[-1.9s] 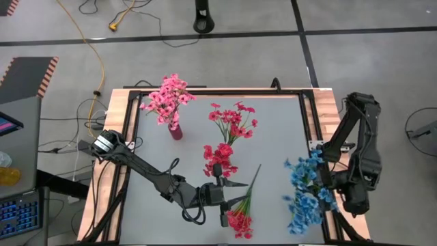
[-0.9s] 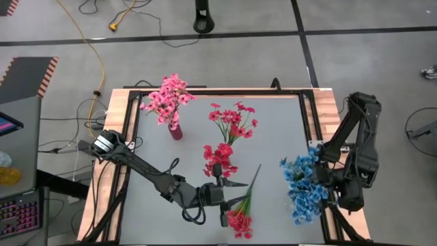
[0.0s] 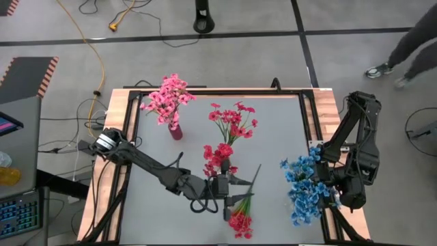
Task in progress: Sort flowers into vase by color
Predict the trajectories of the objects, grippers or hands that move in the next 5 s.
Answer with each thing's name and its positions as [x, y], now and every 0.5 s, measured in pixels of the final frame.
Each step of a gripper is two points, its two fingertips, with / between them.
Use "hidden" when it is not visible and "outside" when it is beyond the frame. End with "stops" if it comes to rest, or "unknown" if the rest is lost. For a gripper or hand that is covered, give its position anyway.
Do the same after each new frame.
robot's left gripper: [253, 184]/[254, 193] [270, 201]/[271, 210] [283, 210]/[284, 219] [283, 197]/[286, 214] [285, 195]/[288, 211] [290, 192]/[293, 208] stops

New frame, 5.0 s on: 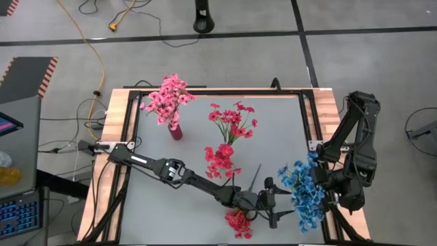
blue flower bunch: [305, 191] [309, 196] [310, 197] stops
robot's left gripper: [292, 194]/[294, 210] [292, 193]/[294, 210] [292, 193]/[294, 210] [292, 193]/[294, 210] [292, 193]/[294, 210] [292, 193]/[294, 210] [292, 193]/[294, 210] [290, 199]/[292, 216] [281, 200]/[285, 216] [257, 194]/[263, 209] [249, 189]/[257, 201]
robot's right gripper: [297, 193]/[296, 186] [302, 199]/[300, 191] [304, 200]/[302, 193] [305, 202]/[303, 194] [310, 208]/[305, 194] [315, 206]/[309, 193] [319, 197]/[313, 184] [317, 184]/[313, 169] [310, 176]/[306, 161] [309, 175]/[305, 161] [303, 171]/[301, 156]

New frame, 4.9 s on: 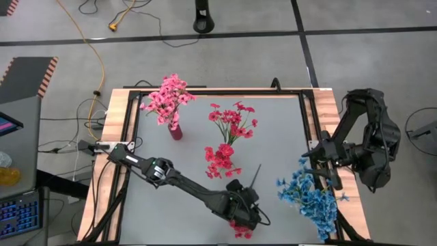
red flower bunch: [242, 213] [243, 213] [235, 210] [226, 211] [217, 213] [212, 213] [215, 209] [220, 205] stops
robot's left gripper: [250, 190]/[257, 202] [248, 191]/[254, 200] [248, 194]/[250, 196] [246, 199]/[246, 200] [236, 203]/[236, 203] [233, 202]/[233, 203] [239, 199]/[239, 199] [246, 191]/[246, 191] [249, 192]/[249, 192] [249, 190]/[250, 191] [250, 188]/[250, 188]
robot's right gripper: [305, 172]/[302, 157] [291, 167]/[292, 152] [284, 163]/[287, 149] [282, 165]/[283, 150] [277, 161]/[280, 147] [272, 172]/[270, 155] [262, 186]/[258, 170] [256, 192]/[252, 177] [255, 190]/[252, 176] [255, 187]/[253, 182] [255, 187]/[254, 185]

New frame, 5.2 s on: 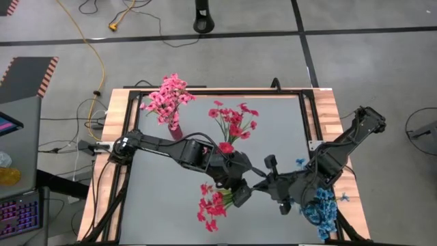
red flower bunch: [221, 202] [222, 204] [221, 202] [221, 165] [222, 116] [218, 110] [214, 108] [212, 112] [211, 115] [201, 121] [177, 134]
robot's left gripper: [250, 189]/[250, 190] [250, 187]/[251, 197] [243, 180]/[242, 191] [217, 152]/[216, 164] [191, 130]/[192, 143] [219, 129]/[222, 141] [234, 114]/[239, 125] [237, 115]/[240, 122] [238, 119]/[239, 120] [233, 123]/[234, 124] [197, 131]/[197, 132]
robot's right gripper: [254, 188]/[254, 187] [254, 188]/[254, 187] [254, 185]/[254, 184] [249, 164]/[249, 163] [251, 120]/[251, 119] [244, 117]/[245, 115] [234, 124]/[234, 122] [232, 126]/[232, 124] [232, 126]/[232, 123] [242, 129]/[243, 116] [273, 122]/[273, 110]

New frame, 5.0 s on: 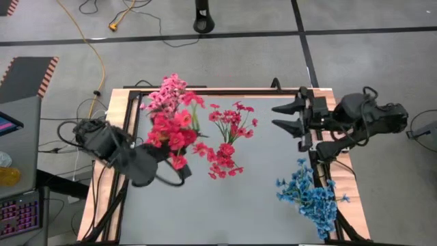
red flower bunch: [178, 133] [173, 154] [188, 173] [200, 180] [202, 177] [185, 155] [178, 141] [182, 137] [192, 139] [196, 139] [198, 139]
robot's left gripper: [199, 130]/[200, 131] [188, 149]/[189, 150] [196, 166]/[196, 166] [204, 178]/[204, 179] [206, 171]/[206, 172] [197, 156]/[198, 157] [198, 145]/[198, 146] [207, 143]/[207, 144] [214, 147]/[214, 148] stops
robot's right gripper: [272, 121]/[272, 110] [276, 126]/[275, 117] [275, 126]/[274, 118] [274, 128]/[274, 120] [277, 128]/[276, 120] [287, 132]/[286, 125] [294, 131]/[293, 125] [290, 135]/[289, 129] stops

